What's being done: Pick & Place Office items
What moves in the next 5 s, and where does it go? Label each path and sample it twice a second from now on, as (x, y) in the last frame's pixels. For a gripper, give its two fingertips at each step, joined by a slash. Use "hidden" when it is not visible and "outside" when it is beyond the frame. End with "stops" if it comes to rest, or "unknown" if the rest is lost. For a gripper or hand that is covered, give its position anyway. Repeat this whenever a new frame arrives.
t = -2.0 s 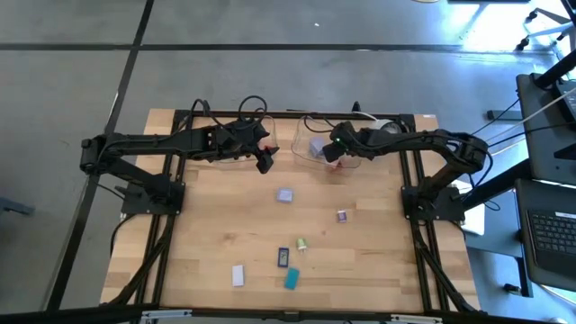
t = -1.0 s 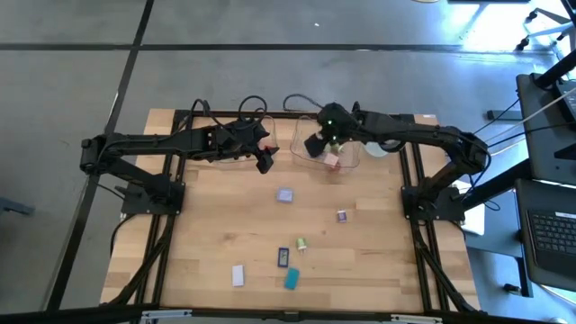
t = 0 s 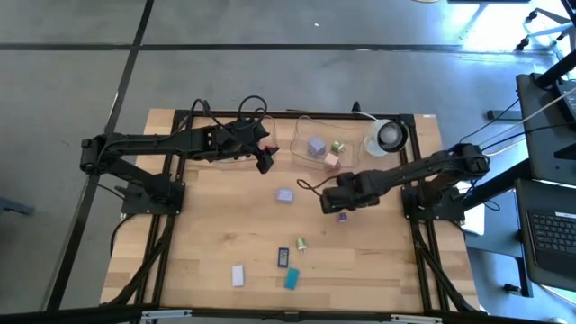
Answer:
small purple plug adapter: (341, 216) hidden hidden hidden hidden (311, 140) (310, 139) (310, 139) hidden hidden hidden
robot's right gripper: (336, 206)/(349, 204) (335, 215)/(348, 213) (336, 216)/(343, 214) (333, 211)/(340, 209) (312, 170)/(318, 168) (305, 149)/(311, 145) (302, 143)/(307, 138) (302, 143)/(307, 137) (306, 141)/(312, 135) (312, 140)/(319, 136) (309, 150)/(315, 147)

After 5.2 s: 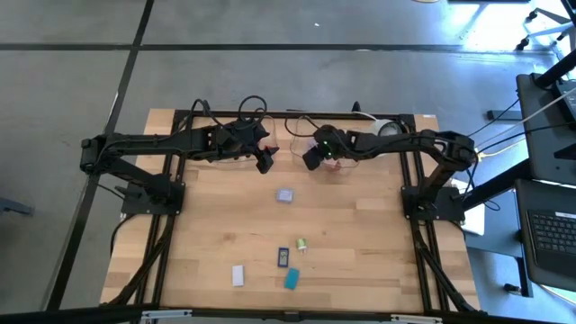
robot's left gripper: (269, 134)/(278, 148) (269, 134)/(278, 148) (269, 135)/(278, 148) (269, 134)/(278, 148) (269, 134)/(278, 148) (275, 129)/(284, 142) (285, 147)/(290, 160) (286, 190)/(287, 204) (259, 228)/(270, 236) (234, 264)/(250, 266) (228, 269)/(244, 270)
robot's right gripper: (309, 151)/(315, 147) (309, 152)/(314, 147) (307, 155)/(312, 149) (303, 152)/(311, 144) (300, 131)/(310, 122) (316, 126)/(325, 117) (321, 138)/(329, 127) (324, 145)/(332, 134) (326, 168)/(333, 156) (327, 178)/(333, 165) (328, 184)/(333, 171)

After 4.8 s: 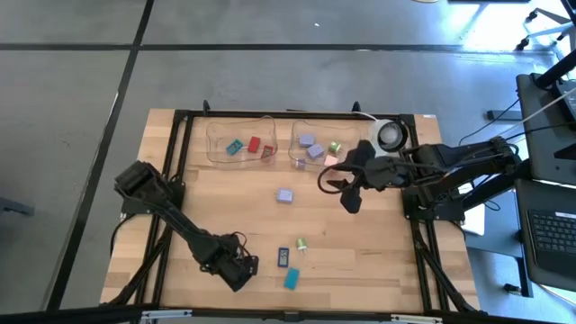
white rectangular block: hidden hidden hidden (290, 195) (290, 175) (281, 153) (265, 137) hidden (227, 150) (234, 152) (245, 155)
robot's left gripper: (230, 268)/(246, 269) (229, 270)/(241, 271) (237, 264)/(246, 266) (275, 205)/(282, 209) (289, 160)/(293, 168) (283, 139)/(287, 149) (272, 125)/(278, 132) (239, 123)/(247, 127) (228, 138)/(235, 141) stops
robot's right gripper: (328, 182)/(333, 169) (328, 183)/(333, 169) (328, 183)/(333, 169) (328, 183)/(333, 169) (328, 176)/(335, 163) (330, 155)/(340, 144) (330, 135)/(341, 126) (324, 138)/(335, 129) (321, 132)/(333, 123) (322, 126)/(334, 117) (320, 128)/(330, 118)

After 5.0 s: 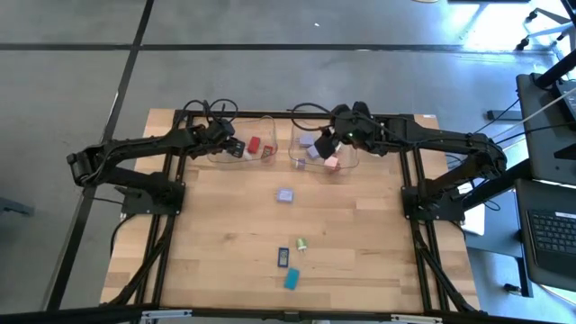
robot's left gripper: (225, 138)/(235, 142) (259, 134)/(266, 142) (272, 170)/(271, 185) (271, 189)/(276, 201) (290, 218)/(295, 231) (284, 246)/(290, 257) (279, 243)/(284, 255) (276, 227)/(280, 240) (278, 211)/(283, 224) (277, 234)/(266, 244) (280, 227)/(269, 236)
robot's right gripper: (320, 128)/(330, 118) (320, 129)/(330, 119) (320, 128)/(330, 119) (316, 143)/(325, 133) (324, 162)/(330, 149) (329, 177)/(333, 163) (330, 183)/(333, 169) (329, 183)/(333, 169) (329, 183)/(333, 170) (329, 182)/(334, 168) (326, 177)/(333, 165)

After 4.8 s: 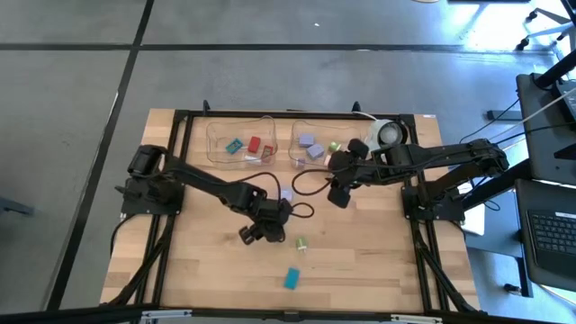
dark blue rectangular block: hidden hidden hidden hidden (298, 184) (288, 187) (265, 163) (248, 130) hidden hidden (239, 153)
robot's left gripper: (281, 226)/(270, 235) (282, 229)/(270, 236) (277, 231)/(269, 236) (290, 214)/(285, 221) (302, 179)/(298, 189) (291, 184)/(288, 193) (265, 161)/(263, 170) (249, 128)/(250, 135) (242, 136)/(245, 141) (241, 140)/(246, 147) (241, 131)/(247, 139)
robot's right gripper: (327, 179)/(332, 166) (326, 178)/(333, 165) (326, 178)/(333, 165) (326, 176)/(333, 163) (326, 168)/(333, 156) (325, 155)/(335, 145) (324, 154)/(335, 146) (326, 148)/(337, 140) (328, 144)/(338, 134) stops

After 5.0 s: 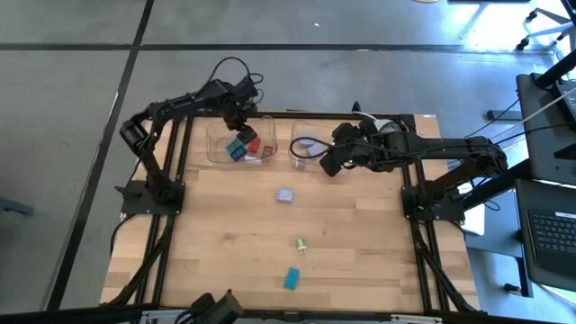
lavender USB charger: (284, 195) (284, 195) (284, 195) (284, 195) (286, 195) (289, 193) (292, 191) (291, 168) (269, 141) (275, 137) (292, 140)
robot's left gripper: (240, 132)/(247, 140) (241, 132)/(245, 141) (241, 143)/(244, 152) (267, 171)/(265, 188) (282, 186)/(280, 201) (283, 187)/(282, 202) (285, 191)/(284, 203) (292, 157)/(294, 171) (261, 127)/(263, 144) (283, 138)/(286, 153) (303, 139)/(308, 151)
robot's right gripper: (328, 144)/(338, 134) (327, 145)/(338, 136) (324, 140)/(336, 132) (321, 142)/(332, 134) (322, 142)/(333, 134) (322, 142)/(333, 134) (322, 142)/(333, 134) (322, 142)/(333, 134) (323, 140)/(335, 132) (326, 133)/(338, 126) (328, 130)/(340, 122)

